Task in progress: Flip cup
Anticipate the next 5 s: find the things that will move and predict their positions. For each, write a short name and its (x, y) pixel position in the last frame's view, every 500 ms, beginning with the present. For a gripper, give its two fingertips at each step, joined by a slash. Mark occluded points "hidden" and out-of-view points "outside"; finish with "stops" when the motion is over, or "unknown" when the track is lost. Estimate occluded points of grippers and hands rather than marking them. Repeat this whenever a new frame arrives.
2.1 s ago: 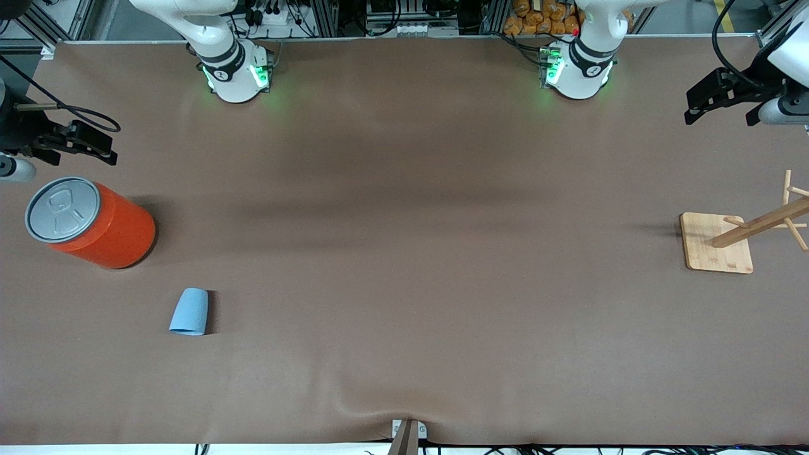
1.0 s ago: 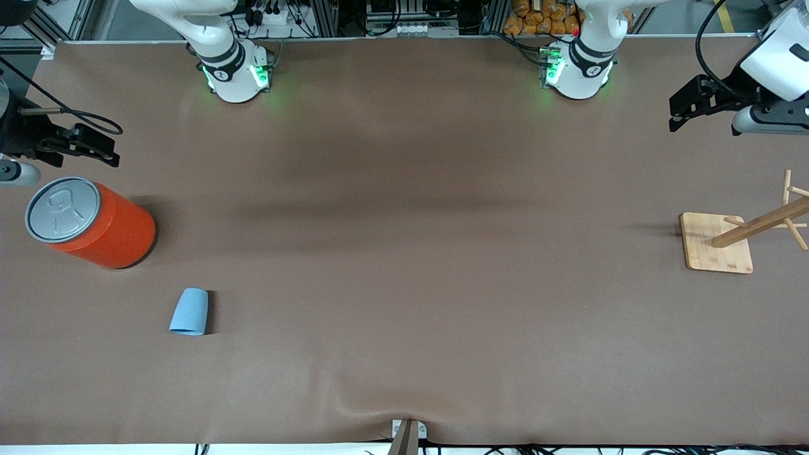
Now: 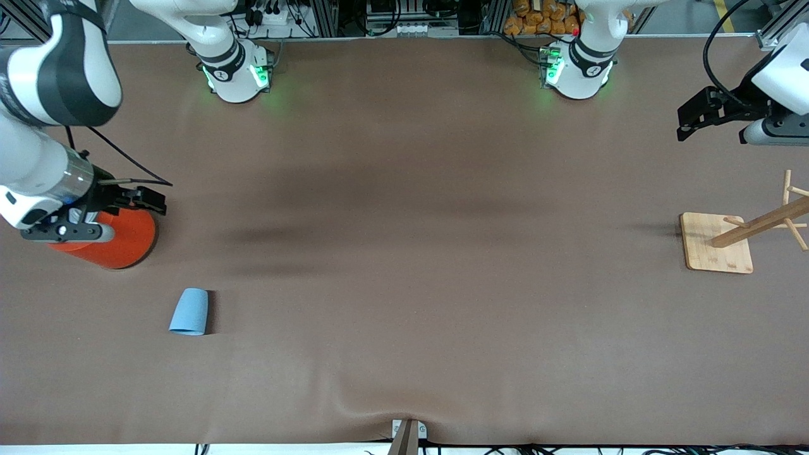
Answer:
light blue cup: (190, 312) (190, 312) (190, 312) (190, 312) (190, 312) (190, 312) (190, 313) (188, 316) (190, 314) (199, 310) (240, 297)
robot's left gripper: (681, 137)/(738, 139) (679, 145)/(735, 147) (676, 144)/(732, 147) (672, 144)/(728, 147) (672, 148)/(728, 151) (672, 148)/(728, 151) (668, 147)/(724, 151) (653, 144)/(709, 150) stops
robot's right gripper: (120, 211)/(163, 210) (134, 247)/(175, 246) (153, 282)/(191, 281) (165, 296)/(201, 295) (173, 305)/(208, 302) (171, 313)/(207, 310) (173, 319)/(208, 316) (175, 323)/(205, 320) (166, 319)/(198, 311) (183, 323)/(213, 306) (211, 311)/(237, 287)

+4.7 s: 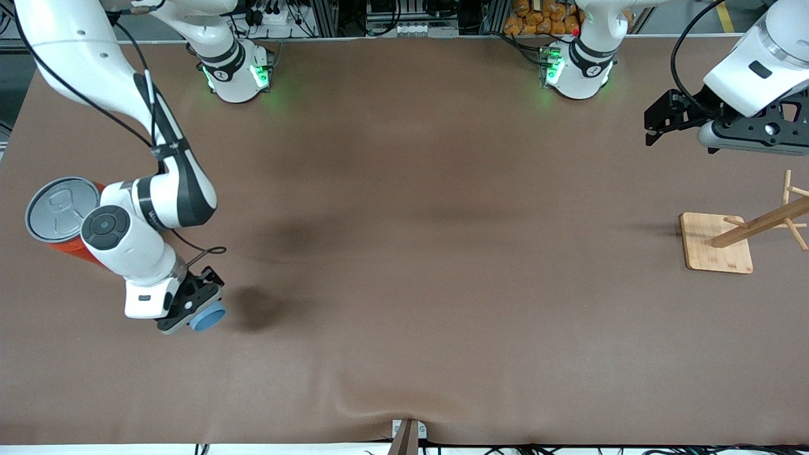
light blue cup: (204, 310) (270, 287) (335, 260) (381, 240) (397, 238) (406, 237) (413, 236) (413, 239) stops
robot's left gripper: (649, 142)/(706, 148) (650, 142)/(707, 148) (652, 143)/(709, 149) (650, 144)/(707, 151) (639, 148)/(694, 156) (614, 159)/(662, 168) (579, 175)/(619, 185) (539, 204)/(570, 213) (500, 214)/(521, 225) (458, 223)/(472, 236) (437, 223)/(447, 234)
robot's right gripper: (188, 321)/(216, 299) (237, 306)/(260, 280) (336, 271)/(348, 243) (387, 252)/(393, 225) (402, 254)/(404, 228) (413, 249)/(414, 224) (419, 247)/(418, 218) (422, 248)/(421, 218) (409, 238)/(412, 207) (379, 244)/(390, 211) (331, 250)/(353, 218)

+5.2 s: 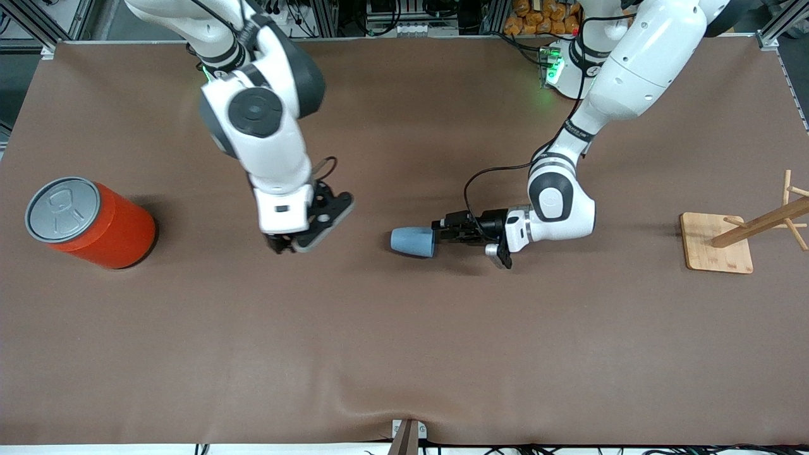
light blue cup: (413, 243) (413, 241) (418, 246) (477, 254) (544, 254) (594, 249) (599, 249) stops
robot's left gripper: (431, 227)/(440, 235) (420, 230)/(425, 235) (421, 238)/(422, 238) (463, 248)/(465, 249) (539, 247)/(540, 247) (586, 239)/(588, 239) (591, 247)/(593, 247) (587, 252)/(605, 253) (621, 246)/(666, 250) (664, 197)/(720, 200) (674, 184)/(731, 185)
robot's right gripper: (292, 248)/(323, 219) (184, 243)/(230, 224) (123, 231)/(175, 224) (108, 211)/(159, 207) (98, 184)/(148, 184) (79, 153)/(129, 154) (67, 137)/(117, 139) (79, 154)/(127, 154) (81, 166)/(128, 166) (81, 159)/(129, 160) (80, 154)/(127, 155)

